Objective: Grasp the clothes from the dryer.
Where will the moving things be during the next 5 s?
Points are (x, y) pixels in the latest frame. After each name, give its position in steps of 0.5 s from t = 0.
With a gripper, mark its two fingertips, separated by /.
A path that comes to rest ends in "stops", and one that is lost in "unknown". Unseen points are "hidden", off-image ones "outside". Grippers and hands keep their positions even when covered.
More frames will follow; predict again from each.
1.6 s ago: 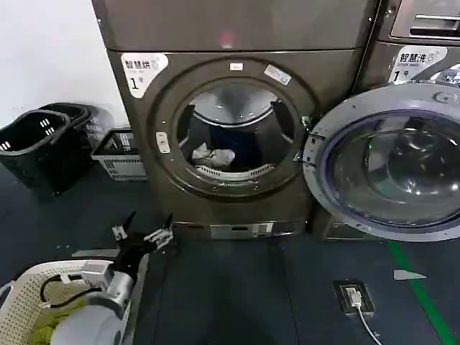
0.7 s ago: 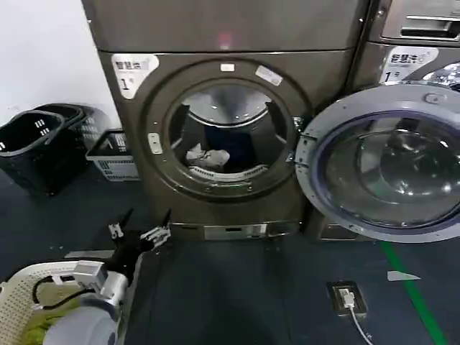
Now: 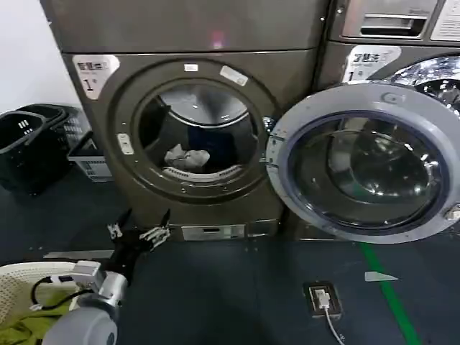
light grey cloth: (186, 159) (176, 159) (168, 160) (170, 164) (167, 170) (163, 179) (161, 187) (161, 191) stops
robot's left gripper: (129, 210)/(159, 210) (131, 210)/(161, 210) (133, 208)/(163, 209) (133, 206)/(162, 207) (133, 206)/(162, 207) (133, 206)/(163, 207) (134, 206)/(164, 207) (136, 203)/(165, 203) (150, 181)/(176, 181) (166, 162)/(189, 163) (173, 147)/(194, 149)

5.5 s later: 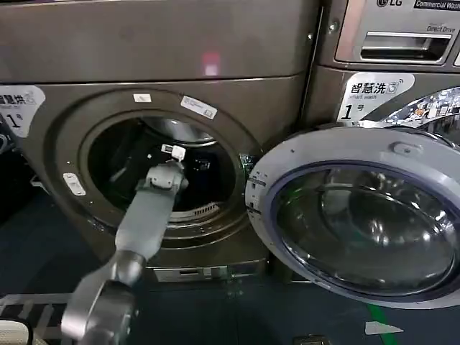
light grey cloth: (161, 191) (161, 191) (161, 191) (161, 191) (161, 191) (161, 191) (162, 192) (169, 189) (187, 183) (200, 176) (194, 168)
robot's left gripper: (187, 153)/(205, 160) (197, 158)/(209, 172) (186, 165)/(190, 183) (174, 172)/(173, 191) (172, 179)/(171, 197) (171, 188)/(171, 197) (171, 196)/(171, 196) (182, 189)/(182, 189) (196, 169)/(196, 169) (204, 143)/(204, 143) (182, 129)/(182, 129)

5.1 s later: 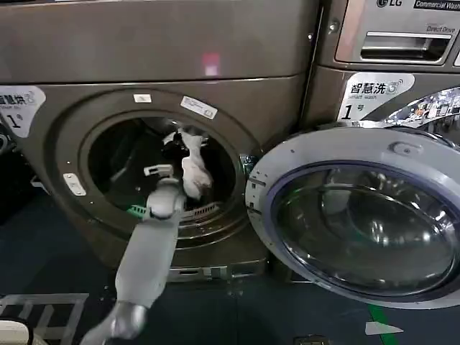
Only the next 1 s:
light grey cloth: (193, 166) (185, 171) (182, 172)
robot's left gripper: (176, 131)/(176, 131) (165, 144)/(165, 144) (161, 144)/(161, 144)

